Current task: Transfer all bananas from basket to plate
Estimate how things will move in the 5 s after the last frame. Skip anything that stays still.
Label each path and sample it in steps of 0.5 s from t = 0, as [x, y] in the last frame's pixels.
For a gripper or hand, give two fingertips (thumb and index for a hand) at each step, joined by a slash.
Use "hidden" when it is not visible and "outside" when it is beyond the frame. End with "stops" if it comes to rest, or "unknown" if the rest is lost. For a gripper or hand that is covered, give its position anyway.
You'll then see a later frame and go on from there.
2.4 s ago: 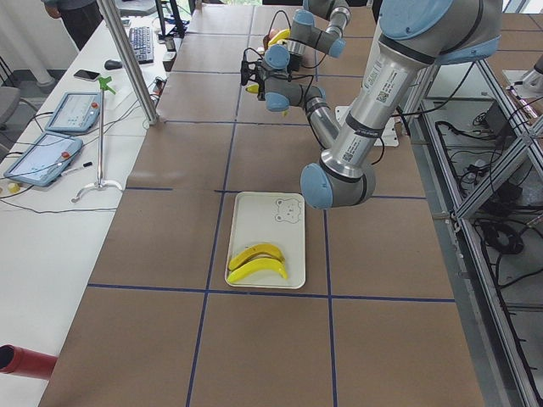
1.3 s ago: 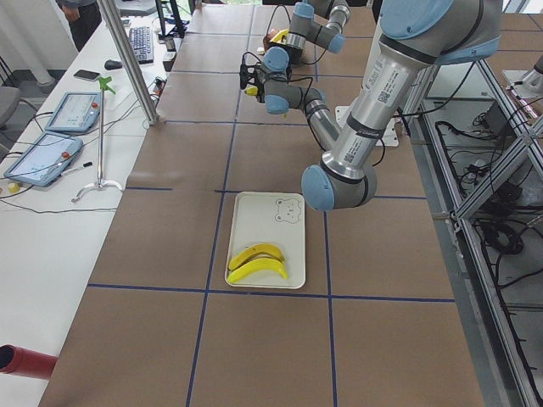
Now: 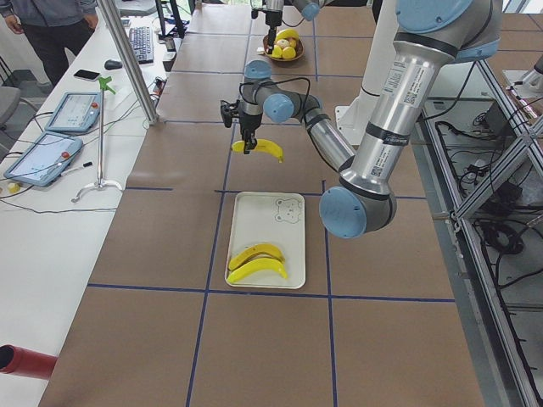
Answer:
yellow banana: [259, 148] [261, 179] [263, 210] [260, 229] [259, 234] [258, 237] stops
hand on the right: [87, 22]/[92, 28] [68, 27]/[74, 32] [51, 31]/[56, 36] [42, 34]/[48, 39] [30, 44]/[36, 49] [17, 56]/[23, 60] [9, 62]/[16, 66] outside outside outside outside
robot's left gripper: [247, 153]/[245, 148] [251, 188]/[248, 182] [248, 220]/[244, 214] [246, 240]/[241, 234] [243, 245]/[234, 231] [238, 210]/[229, 187] [248, 177]/[244, 154] [252, 171]/[249, 148] stops
robot's right gripper: [271, 56]/[273, 52] [273, 38]/[272, 31] [276, 32]/[273, 24] [276, 31]/[273, 23] [277, 31]/[274, 23] [286, 26]/[282, 18] [292, 25]/[287, 17] [292, 28]/[288, 20] [294, 35]/[290, 26] [297, 39]/[292, 32] [296, 42]/[293, 37]

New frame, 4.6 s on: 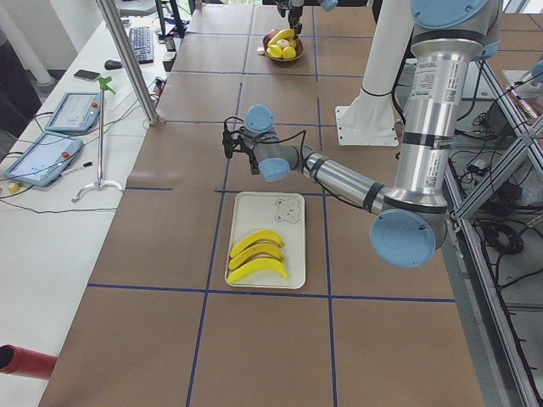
yellow banana: [283, 36] [283, 36] [278, 33] [271, 28] [263, 23] [262, 31] [267, 50] [272, 68] [274, 79] [274, 88] [274, 91]
robot's left gripper: [253, 170]/[250, 148] [253, 171]/[251, 149] [254, 170]/[251, 148] [254, 169]/[251, 147] [251, 158]/[250, 135] [254, 142]/[252, 120] [257, 127]/[253, 105] [260, 117]/[256, 95] [266, 110]/[260, 89] [270, 100]/[264, 80] [267, 102]/[261, 84]
robot's right gripper: [297, 40]/[292, 33] [296, 42]/[293, 37] [295, 41]/[293, 37] [290, 31]/[287, 27] [281, 26]/[279, 23] [273, 37]/[272, 36] [275, 61]/[275, 60] [283, 77]/[282, 77] [291, 89]/[289, 89] [291, 99]/[290, 99] [290, 100]/[289, 101]

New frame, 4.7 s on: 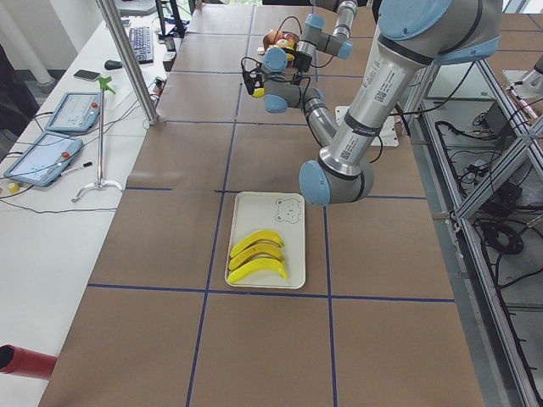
yellow banana: [274, 91] [274, 91] [275, 91] [273, 96] [270, 105] [267, 114] [267, 140] [262, 171] [256, 203] [253, 223] [253, 224]
hand on the right: outside outside outside [6, 76]/[10, 80] [13, 71]/[19, 76] [21, 66]/[28, 71] [19, 56]/[25, 61] [21, 50]/[27, 54] [23, 44]/[29, 49] stops
robot's left gripper: [268, 99]/[262, 80] [268, 102]/[262, 86] [268, 101]/[263, 87] [268, 98]/[264, 87] [266, 99]/[263, 92] [259, 119]/[256, 112] [257, 145]/[253, 138] [256, 185]/[251, 179] [244, 214]/[238, 208] [244, 235]/[236, 225] [248, 222]/[236, 203]
robot's right gripper: [290, 100]/[289, 100] [290, 100]/[289, 100] [290, 100]/[289, 101] [290, 100]/[289, 101] [291, 97]/[289, 97] [290, 80]/[288, 80] [281, 58]/[280, 54] [281, 33]/[276, 27] [283, 17]/[277, 10] [286, 7]/[279, 1] [289, 6]/[283, 0]

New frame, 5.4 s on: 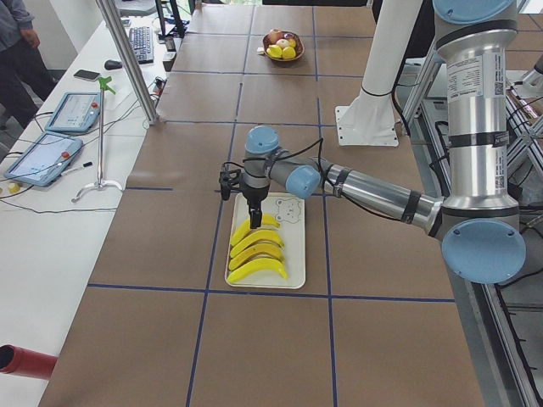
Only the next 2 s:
hand on the right: [28, 42]/[33, 47] [12, 63]/[15, 68] [1, 80]/[3, 85] [1, 90]/[3, 95] outside
robot's left gripper: [253, 228]/[250, 206] [254, 259]/[263, 236] [261, 289]/[271, 260] [263, 296]/[272, 267] [265, 299]/[274, 269]

